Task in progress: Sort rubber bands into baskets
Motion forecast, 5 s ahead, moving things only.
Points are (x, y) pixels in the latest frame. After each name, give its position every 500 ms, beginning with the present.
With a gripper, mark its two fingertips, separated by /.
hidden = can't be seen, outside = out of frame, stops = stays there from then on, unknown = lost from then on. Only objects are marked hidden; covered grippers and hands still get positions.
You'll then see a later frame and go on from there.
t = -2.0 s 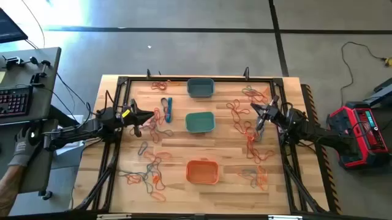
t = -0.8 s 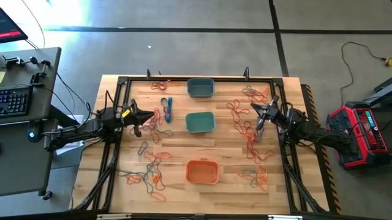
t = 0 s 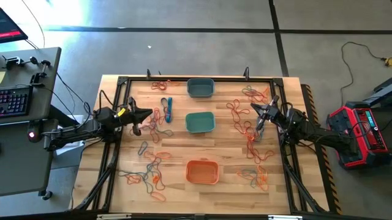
robot's left gripper: (152, 110)/(153, 111) (151, 109)/(151, 110) (148, 107)/(148, 108) (152, 109)/(152, 110) (158, 110)/(158, 111) (166, 109)/(166, 109) (163, 98)/(166, 100) (167, 95)/(172, 98) (167, 98)/(172, 100) (170, 99)/(171, 100) (173, 94)/(173, 94)

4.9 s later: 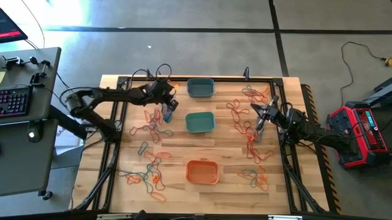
wide blue rubber band: (168, 110) (173, 97) (186, 88) (197, 85) (200, 86) (200, 88) stops
robot's left gripper: (173, 96)/(173, 96) (175, 89)/(175, 89) (191, 78)/(191, 78) (204, 70)/(204, 70) (203, 77)/(203, 77) (197, 80)/(197, 80) (198, 81)/(199, 83) (198, 80)/(199, 85) (201, 84)/(201, 84) (196, 89)/(196, 89) (187, 103)/(187, 103)

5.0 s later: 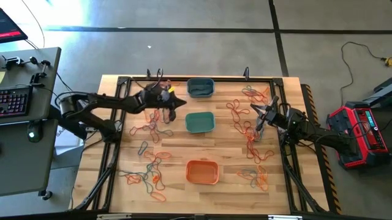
thin gray rubber band: (250, 92) (250, 92) (250, 92) (250, 92) (250, 92) (250, 92) (250, 92) (250, 92) (249, 90) (241, 85) (225, 83)
robot's left gripper: (187, 103)/(187, 103) (182, 106)/(182, 106) (170, 99)/(173, 102) (174, 100)/(174, 101) (176, 101)/(176, 102) stops
robot's right gripper: (251, 105)/(251, 105) (250, 105)/(250, 105) (251, 109)/(251, 109) (251, 97)/(251, 97) (243, 91)/(247, 88) (246, 87)/(250, 85) (246, 87)/(251, 86) (249, 89)/(251, 88) (250, 86)/(250, 86) (242, 80)/(242, 80) (223, 81)/(223, 81)

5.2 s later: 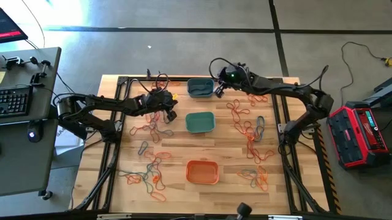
thin gray rubber band: (218, 83) (210, 85) (204, 86) (201, 87) stops
robot's right gripper: (216, 78)/(216, 78) (208, 72)/(208, 72) (200, 75)/(200, 75) (198, 83)/(200, 81) (203, 86)/(203, 86) (200, 89)/(200, 89) (219, 93)/(219, 93) (215, 94)/(215, 94) (213, 95)/(213, 95) (212, 94)/(212, 94) (221, 99)/(222, 98)

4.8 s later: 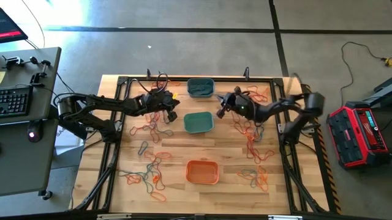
wide blue rubber band: (260, 128) (260, 128) (260, 128) (260, 128) (260, 128) (259, 128) (259, 127) (253, 117) (242, 105) (238, 104) (240, 110)
thin red rubber band: (252, 129) (252, 129) (252, 129) (252, 129) (252, 129) (252, 129) (253, 128) (250, 122) (244, 114) (239, 113) (237, 118)
robot's right gripper: (216, 96)/(216, 96) (233, 110)/(236, 108) (253, 121)/(258, 119) (257, 123)/(264, 121) (256, 119)/(264, 118) (257, 122)/(265, 121) (259, 122)/(260, 122) (250, 107)/(250, 107) (243, 97)/(243, 97) (230, 92)/(230, 92) (231, 102)/(231, 102)

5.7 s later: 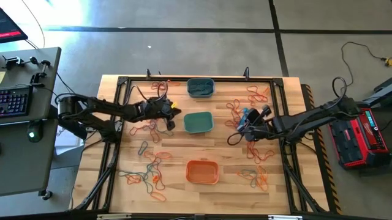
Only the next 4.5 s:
wide blue rubber band: (242, 119) (238, 118) (235, 115) (232, 114) (231, 116) (230, 117) (234, 113) (241, 114) (244, 116) (246, 117)
thin red rubber band: (234, 123) (233, 123) (232, 123) (229, 124) (226, 126) (225, 128) (224, 125) (229, 127) (233, 127) (235, 126)
robot's left gripper: (182, 111)/(182, 112) (196, 116)/(196, 117) (209, 121)/(209, 125) (219, 119)/(219, 125) (222, 119)/(222, 126) (223, 127)/(223, 129) (220, 128)/(220, 128) (222, 129)/(222, 129) (225, 126)/(225, 126) (231, 122)/(231, 122)
robot's right gripper: (244, 113)/(244, 113) (238, 113)/(238, 113) (233, 110)/(233, 110) (232, 106)/(232, 106) (232, 110)/(232, 110) (232, 113)/(232, 113) (240, 104)/(240, 104) (244, 106)/(244, 106) (248, 110)/(248, 110) (250, 110)/(250, 110)

